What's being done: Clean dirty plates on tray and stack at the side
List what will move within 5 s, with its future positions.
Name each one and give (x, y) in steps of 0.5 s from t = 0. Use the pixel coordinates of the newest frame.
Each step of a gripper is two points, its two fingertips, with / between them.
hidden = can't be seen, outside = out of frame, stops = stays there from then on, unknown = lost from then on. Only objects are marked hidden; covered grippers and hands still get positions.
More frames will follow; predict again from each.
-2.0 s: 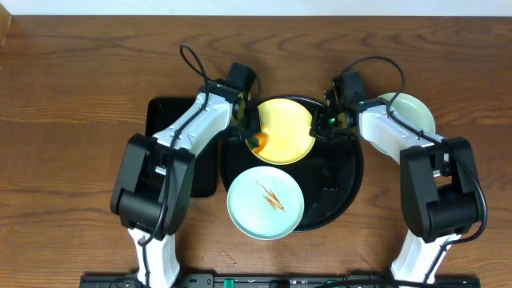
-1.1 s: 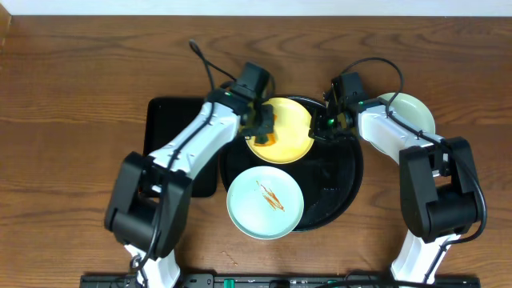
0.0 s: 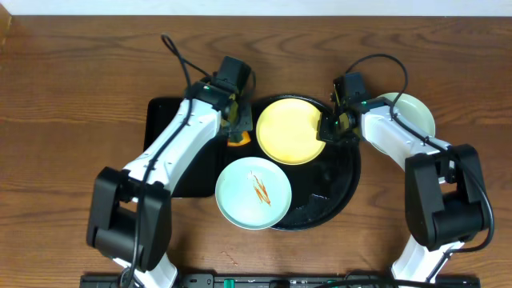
yellow plate: (291, 131) (311, 121) (325, 115) (324, 110) (327, 107) (361, 112) (389, 119) (400, 124) stops
orange sponge: (238, 136) (202, 136) (189, 146) stops
robot's left gripper: (234, 124)/(235, 124) (192, 124)/(194, 124) (182, 137)/(184, 137) stops
robot's right gripper: (325, 135)/(325, 135) (346, 118)/(346, 118) (361, 105)/(361, 105) (345, 93)/(345, 93) (347, 90)/(347, 90) (396, 101)/(396, 101) (443, 118)/(443, 118) (374, 122)/(384, 126) (309, 162)/(322, 161) (285, 197)/(293, 196) (288, 184)/(288, 184)

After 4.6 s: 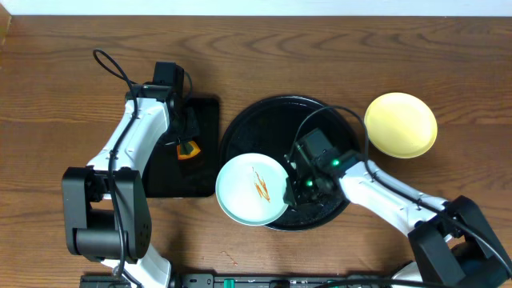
light blue plate: (254, 190) (257, 185) (259, 181) (259, 179) (263, 176) (266, 174) (259, 176) (261, 163) (269, 142) (267, 143) (265, 147)
orange sponge: (188, 148) (188, 148) (188, 148) (188, 148) (188, 148) (188, 148) (188, 148) (188, 148) (191, 146) (212, 141) (249, 135)
robot's left gripper: (182, 138)/(184, 137) (182, 138)/(184, 137) (182, 138)/(184, 137) (182, 138)/(184, 137) (182, 138)/(184, 137) (182, 138)/(184, 137) (182, 138)/(184, 138) (182, 138)/(184, 138) (182, 138)/(184, 138) (206, 128)/(207, 128) (252, 127)/(254, 127)
robot's right gripper: (285, 201)/(289, 200) (290, 176)/(290, 176) (298, 148)/(306, 149) (281, 199)/(292, 200) (276, 207)/(291, 210) (280, 199)/(293, 203) (286, 198)/(286, 198) (296, 164)/(296, 164) (302, 143)/(310, 145) (295, 161)/(303, 163) (288, 168)/(288, 168)

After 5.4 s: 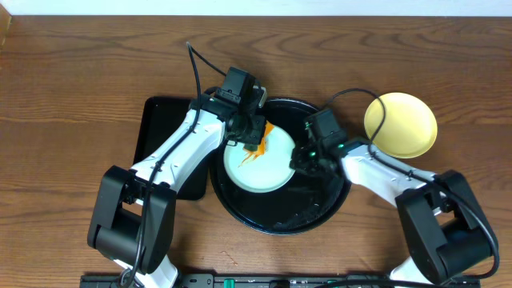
light blue plate: (260, 158) (269, 150) (271, 150) (269, 153) stops
orange sponge: (258, 138) (268, 146) (279, 147) (265, 153) (250, 151) (252, 147) (252, 151) (248, 151) (240, 149) (230, 151) (209, 151)
robot's left gripper: (257, 132)/(258, 133) (265, 144)/(267, 144) (282, 140)/(284, 140) (257, 147)/(259, 147) (242, 140)/(243, 141) (248, 136)/(249, 136) (253, 151)/(255, 151) (240, 139)/(242, 139) (229, 132)/(231, 132) (234, 139)/(235, 139) (204, 137)/(206, 137)
robot's right gripper: (294, 163)/(294, 163) (303, 157)/(303, 157) (303, 158)/(303, 158) (301, 160)/(301, 160) stops

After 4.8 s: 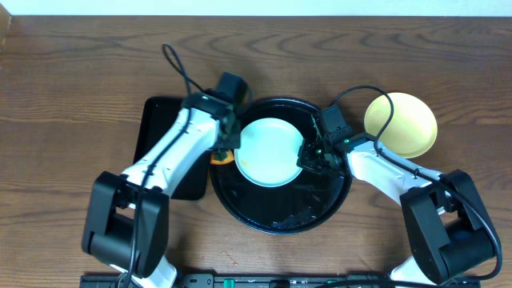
light blue plate: (270, 152) (263, 153) (263, 151) (261, 151) (261, 151) (263, 150) (270, 146) (277, 140) (277, 139) (276, 140) (274, 143)
orange sponge: (222, 154) (190, 146) (185, 149) (185, 154) stops
robot's left gripper: (220, 142)/(221, 142) (184, 134)/(186, 133) (179, 137)/(180, 137) (179, 142)/(181, 142) stops
robot's right gripper: (301, 162)/(302, 163) (295, 155)/(295, 155) (298, 148)/(298, 148) (300, 152)/(304, 153) (289, 164)/(299, 166) (288, 160)/(288, 160) (308, 149)/(308, 149) (314, 136)/(314, 136) (313, 144)/(320, 146) (313, 122)/(326, 123) (302, 143)/(314, 143)

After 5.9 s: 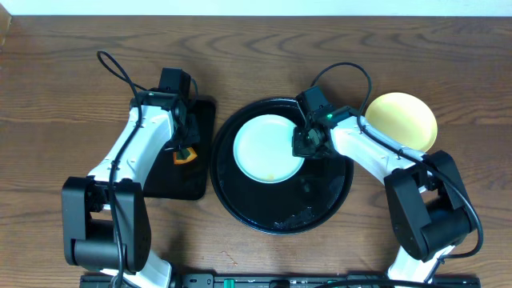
light blue plate: (269, 149) (264, 147) (259, 146) (255, 145) (255, 145) (252, 151) (249, 160) (249, 158) (248, 162) (256, 172) (276, 155)
robot's right gripper: (302, 150)/(302, 150) (292, 144)/(292, 144) (293, 138)/(294, 139) (293, 128)/(304, 128) (283, 126)/(292, 122) (278, 135)/(278, 135) (275, 140)/(275, 140) (279, 142)/(281, 142) (279, 168)/(285, 167) (289, 168)/(289, 168) (311, 153)/(311, 153)

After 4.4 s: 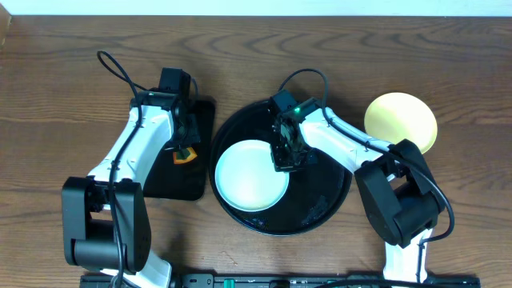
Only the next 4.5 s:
light blue plate: (252, 175) (271, 158) (293, 142) (320, 130) (321, 130) (318, 130) (318, 130) (318, 130) (316, 133) (317, 124)
robot's right gripper: (286, 170)/(286, 170) (306, 156)/(306, 156) (329, 146)/(329, 146) (358, 137)/(358, 137) (353, 121)/(353, 121) (340, 107)/(340, 107) (347, 104)/(364, 102) (348, 119)/(362, 118) (346, 124)/(348, 124) (344, 120)/(344, 120)

